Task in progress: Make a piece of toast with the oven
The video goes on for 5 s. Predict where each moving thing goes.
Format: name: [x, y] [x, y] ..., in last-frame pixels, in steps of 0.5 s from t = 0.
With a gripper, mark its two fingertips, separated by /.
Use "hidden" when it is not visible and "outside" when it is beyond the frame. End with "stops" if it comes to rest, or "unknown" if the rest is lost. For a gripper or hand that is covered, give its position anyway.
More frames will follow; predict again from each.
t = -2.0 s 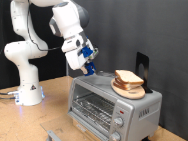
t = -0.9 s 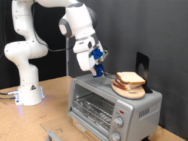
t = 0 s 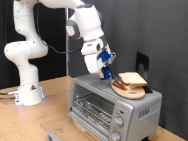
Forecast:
white bread slice: [132, 79] [132, 76] [128, 71] [119, 67] [111, 64] [88, 69] [77, 73] [72, 85] [68, 98] [64, 112] [73, 113]
spatula with blue grip block: [108, 74] [109, 73] [105, 69] [96, 64] [87, 63] [64, 68] [54, 72] [48, 82] [45, 94] [41, 107] [51, 106]
gripper: [103, 77]/[106, 72] [104, 77]/[107, 72] [100, 71]/[103, 66] [91, 67]/[94, 62] [81, 67]/[85, 61] [58, 72]/[63, 65] [45, 75]/[50, 69] [40, 88]/[46, 82] [36, 105]/[42, 98] [34, 110]/[40, 104] [45, 109]/[50, 103]

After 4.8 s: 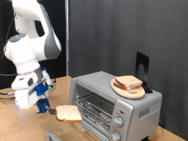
white bread slice: [68, 113] [80, 112] [89, 110] [92, 110] [92, 111] [92, 110] [100, 106] [103, 105] [103, 106] stops
spatula with blue grip block: [46, 107] [58, 105] [67, 104] [67, 104] [62, 106] [61, 105] [70, 100] [72, 99] [65, 98] [60, 96] [55, 82]
gripper: [38, 110]/[44, 104] [53, 108]/[58, 102] [63, 106]/[67, 101] [62, 107]/[66, 101] [54, 109]/[58, 104] [54, 107]/[58, 101] [62, 102]/[65, 97] [68, 100]/[71, 96] [58, 101]/[61, 96] [52, 99]/[55, 93] [48, 87]/[51, 80]

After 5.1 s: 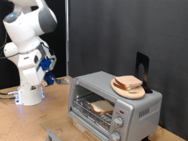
spatula with blue grip block: [54, 79] [58, 74] [73, 69] [86, 65] [90, 68] [95, 71] [97, 74] [98, 74] [100, 74] stops
gripper: [46, 84]/[49, 77] [49, 79]/[52, 72] [72, 72]/[71, 67] [81, 68]/[80, 63] [92, 68]/[89, 64] [93, 72]/[91, 68] [95, 76]/[93, 72] [96, 77]/[93, 70] [101, 74]/[97, 69] [101, 73]/[96, 69] [99, 64]/[95, 58]

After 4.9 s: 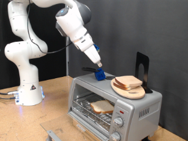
gripper: [100, 66]/[96, 60] [96, 64]/[92, 57] [82, 60]/[78, 51] [65, 59]/[62, 50] [54, 59]/[52, 49] [42, 59]/[44, 42] [43, 62]/[47, 45] [34, 74]/[42, 55] [26, 82]/[34, 63] [26, 85]/[33, 65] [26, 108]/[35, 89]

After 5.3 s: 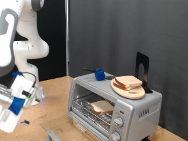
glass oven door with handle: [71, 133] [71, 133] [71, 133] [72, 131] [76, 123] [80, 114] [86, 109] [89, 108] [91, 107] stops
gripper: [29, 121]/[39, 102] [37, 136]/[47, 118] [44, 135]/[53, 118] [49, 127]/[56, 111] [54, 112]/[59, 95] [60, 98]/[64, 80] [70, 86]/[73, 68] [75, 86]/[79, 69] [75, 86]/[78, 69] [63, 83]/[67, 66] [62, 80]/[64, 62]

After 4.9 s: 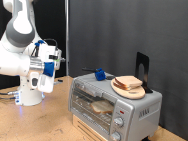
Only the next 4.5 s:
gripper: [62, 81]/[65, 63] [64, 87]/[68, 68] [73, 98]/[78, 78] [72, 96]/[76, 75] [80, 115]/[86, 94] [84, 127]/[91, 106] [95, 134]/[102, 112] outside/[112, 130] outside outside

